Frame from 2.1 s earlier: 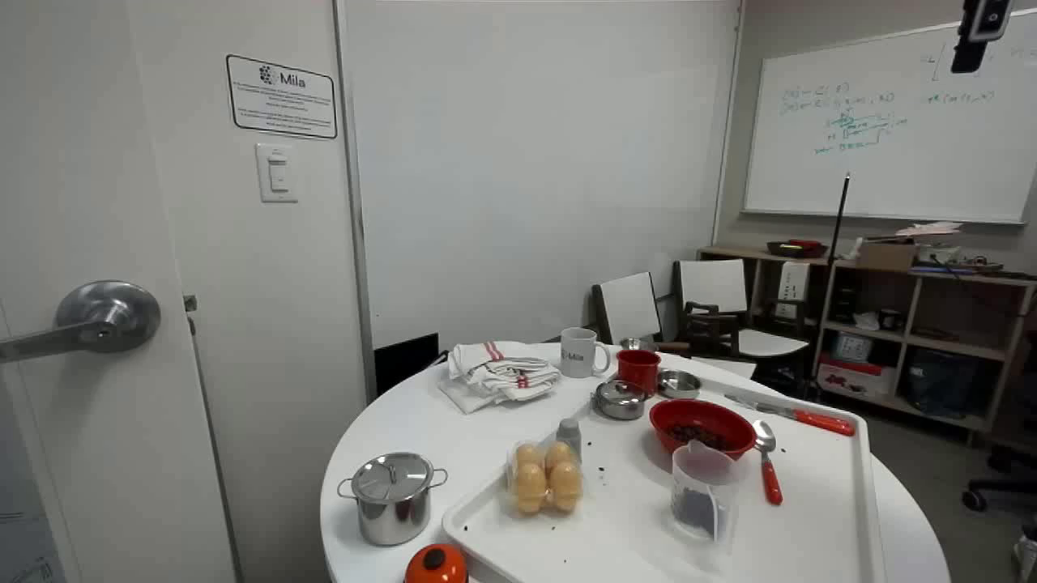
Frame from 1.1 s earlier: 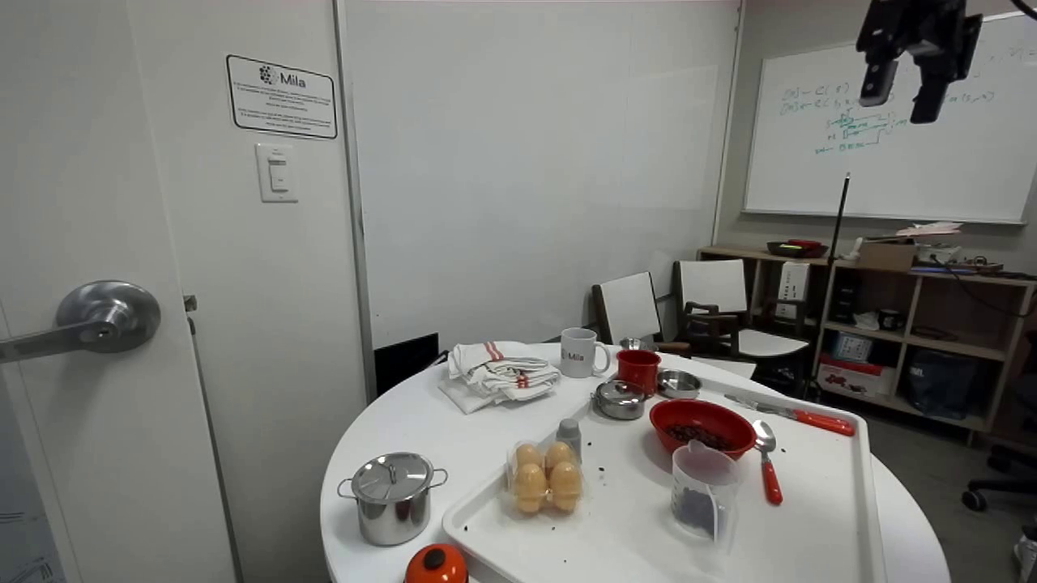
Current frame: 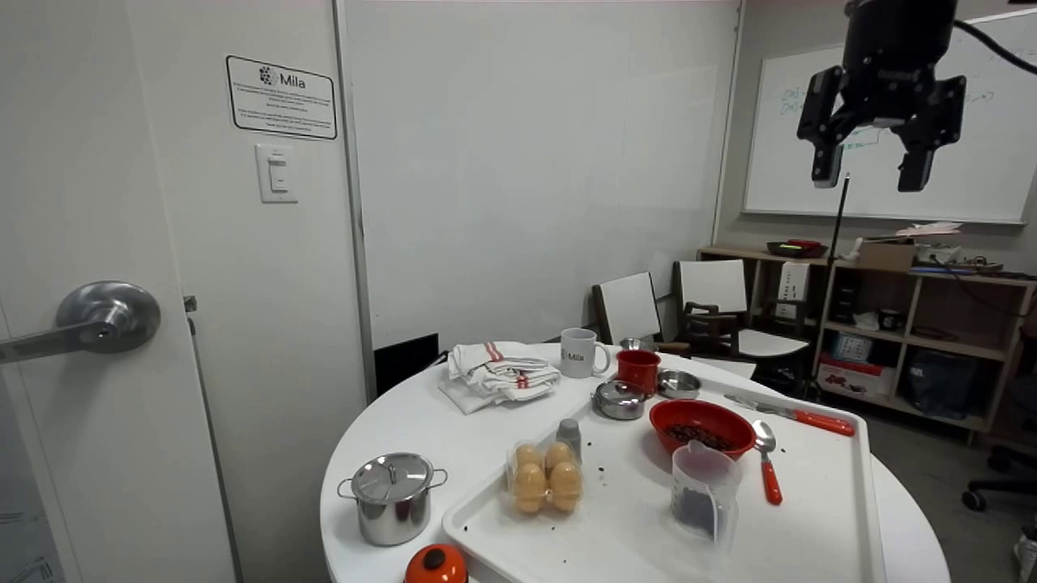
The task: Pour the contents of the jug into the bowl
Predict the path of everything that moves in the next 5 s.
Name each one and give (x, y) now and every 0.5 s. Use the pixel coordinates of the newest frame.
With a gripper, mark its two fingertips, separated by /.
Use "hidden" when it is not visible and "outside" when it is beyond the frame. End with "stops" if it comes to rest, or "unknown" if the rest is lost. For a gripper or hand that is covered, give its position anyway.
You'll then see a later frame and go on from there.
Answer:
gripper: (903, 191)/(824, 188) (852, 281)/(772, 297) (794, 347)/(711, 360) (750, 358)/(671, 360) (784, 399)/(704, 414) (762, 429)/(683, 433) (773, 452)/(693, 458) (774, 458)/(696, 469) (770, 471)/(695, 486) (757, 485)/(695, 500) (732, 496)/(710, 501)

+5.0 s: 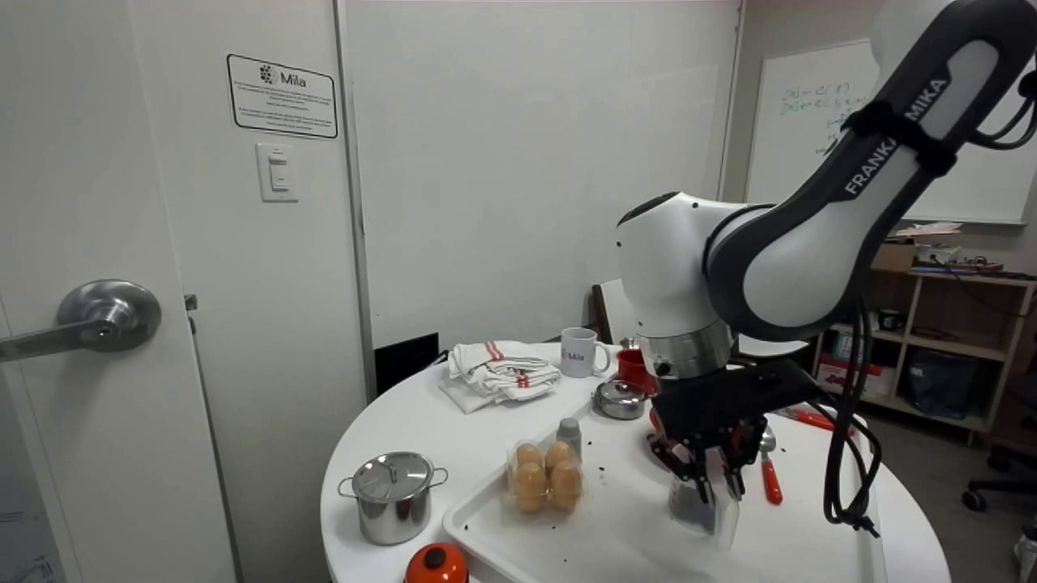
clear plastic measuring jug: (705, 492) (696, 450) (698, 371) (681, 340) (689, 351) (720, 371) (733, 372) (733, 357) (725, 337) (740, 325) (752, 311)
gripper: (732, 496)/(710, 501) (720, 454)/(698, 457) (722, 366)/(701, 372) (699, 321)/(678, 325) (709, 328)/(687, 332) (748, 342)/(727, 347) (755, 343)/(735, 348) (761, 323)/(740, 328) (747, 297)/(726, 301) (763, 290)/(742, 293) (776, 272)/(756, 275)

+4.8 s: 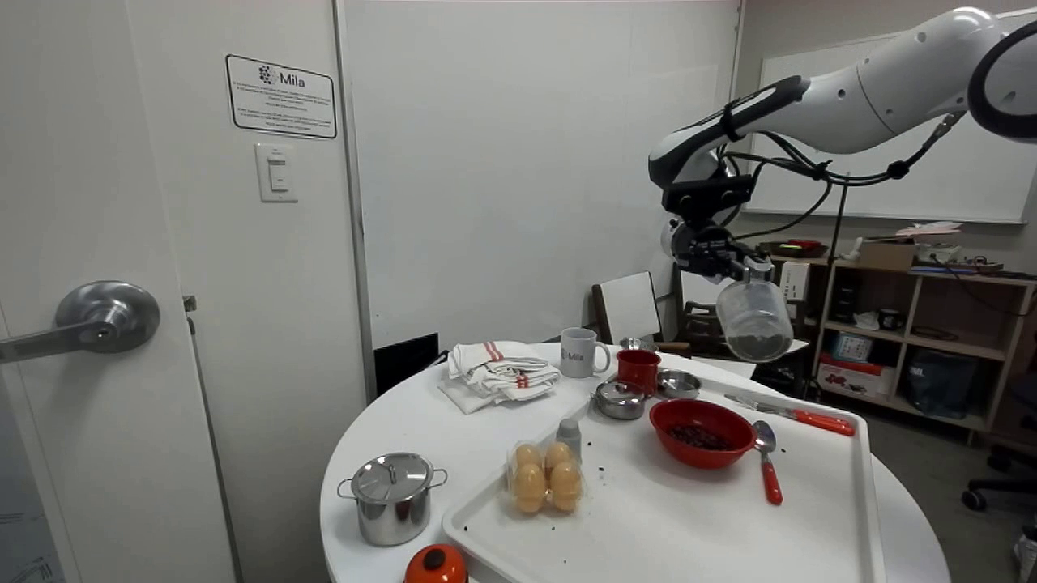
clear plastic measuring jug: (753, 317) (749, 302) (746, 289) (743, 279) (740, 269) (734, 258) (732, 248) (729, 242) (727, 244) (721, 270) (713, 313)
gripper: (774, 280)/(754, 283) (773, 261)/(752, 262) (769, 260)/(748, 261) (763, 252)/(742, 252) (763, 241)/(742, 241) (758, 229)/(737, 228) (753, 220)/(732, 219) (749, 214)/(729, 213) (748, 210)/(727, 210) (738, 239)/(717, 240) (732, 278)/(711, 282)

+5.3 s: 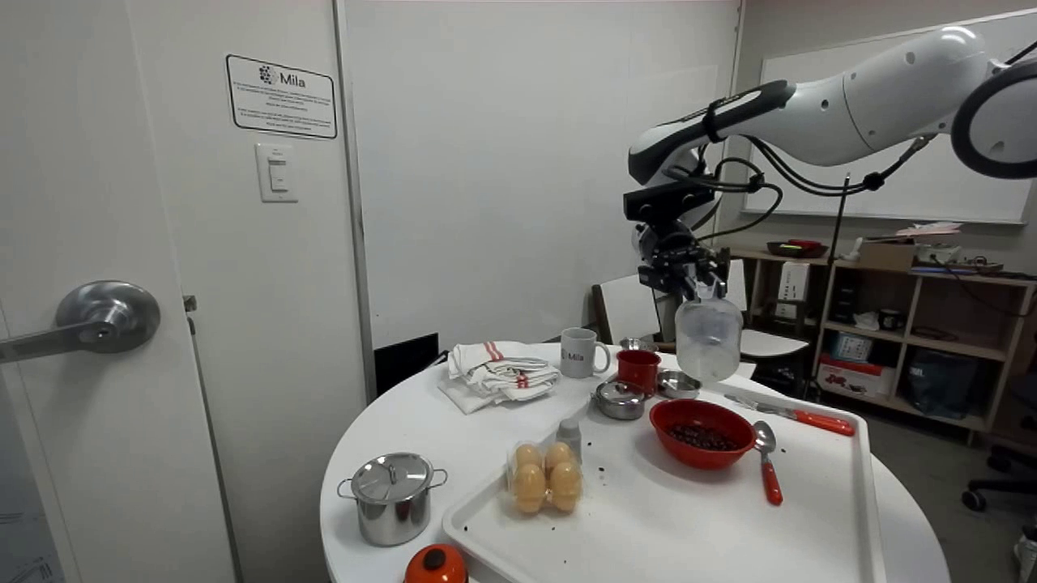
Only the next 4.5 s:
clear plastic measuring jug: (708, 335) (654, 379) (616, 400) (671, 420) (727, 441) (730, 455) (725, 469) (719, 484) (716, 492) (716, 492)
red bowl: (702, 432) (702, 432) (702, 432) (714, 432) (726, 432) stops
gripper: (725, 298)/(704, 303) (672, 350)/(651, 353) (631, 388)/(613, 388) (680, 413)/(661, 413) (754, 434)/(732, 438) (764, 444)/(741, 447) (760, 460)/(736, 463) (742, 474)/(718, 476) (749, 487)/(710, 489) (773, 472)/(695, 480)

